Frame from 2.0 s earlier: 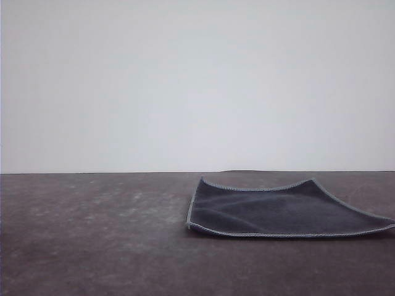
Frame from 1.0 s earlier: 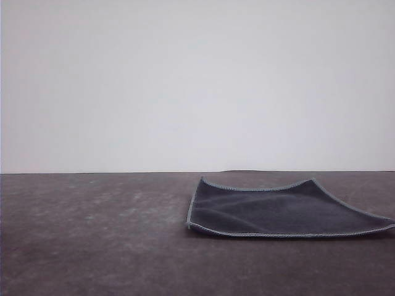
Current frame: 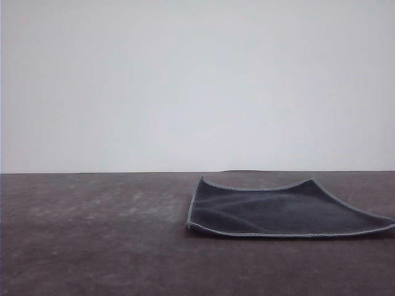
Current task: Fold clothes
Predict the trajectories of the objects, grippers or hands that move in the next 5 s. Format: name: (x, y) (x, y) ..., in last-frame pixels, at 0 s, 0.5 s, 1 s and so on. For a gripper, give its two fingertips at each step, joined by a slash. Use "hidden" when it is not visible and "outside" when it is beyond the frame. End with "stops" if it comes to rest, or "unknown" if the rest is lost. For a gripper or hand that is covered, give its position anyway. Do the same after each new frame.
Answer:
robot's left gripper: outside (78, 55)/(82, 52) (111, 118)/(114, 116) (106, 124)/(120, 114) (132, 146)/(146, 137) (176, 165)/(188, 156) (190, 182)/(202, 173) (203, 182)/(216, 173) (199, 194)/(213, 186) (214, 189)/(214, 189) (215, 189)/(215, 189)
robot's right gripper: outside outside (385, 127)/(386, 127) (364, 128)/outside (345, 131)/(374, 140) (310, 162)/(333, 176) (297, 175)/(317, 189) (286, 175)/(305, 191) (283, 175)/(302, 191) (298, 188)/(298, 188) (307, 185)/(307, 185)

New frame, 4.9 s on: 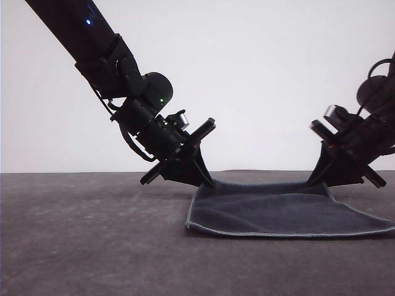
purple and grey cloth: (278, 210) (276, 199) (273, 198) (280, 202) (292, 212) (288, 216) stops
robot's left gripper: (215, 189)/(215, 189) (218, 170)/(218, 170) (203, 163)/(203, 163) (200, 166)/(206, 161) (196, 172)/(211, 156) (188, 170)/(203, 155) (154, 134)/(169, 125) (90, 82)/(106, 80) outside/(2, 91) outside outside
robot's right gripper: (306, 188)/(306, 188) (308, 162)/(308, 162) (320, 171)/(320, 171) (336, 175)/(336, 175) (330, 160)/(345, 185) (328, 133)/(343, 163) (348, 24)/(364, 51) outside outside (393, 130)/outside (362, 190)/(390, 212)

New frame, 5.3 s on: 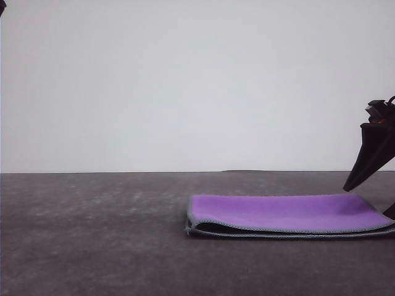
purple and grey cloth: (288, 216) (288, 216) (281, 215) (248, 210) (238, 206) (237, 206) stops
robot's left gripper: outside outside outside outside outside outside outside/(1, 92) outside/(5, 89) outside outside outside
robot's right gripper: (349, 195)/(374, 221) (348, 205)/(360, 218) (339, 203)/(339, 203) (245, 183)/(246, 183) (212, 179)/(213, 180) (203, 164)/(217, 187) (234, 148)/(248, 172) (345, 115)/(365, 127) outside outside outside

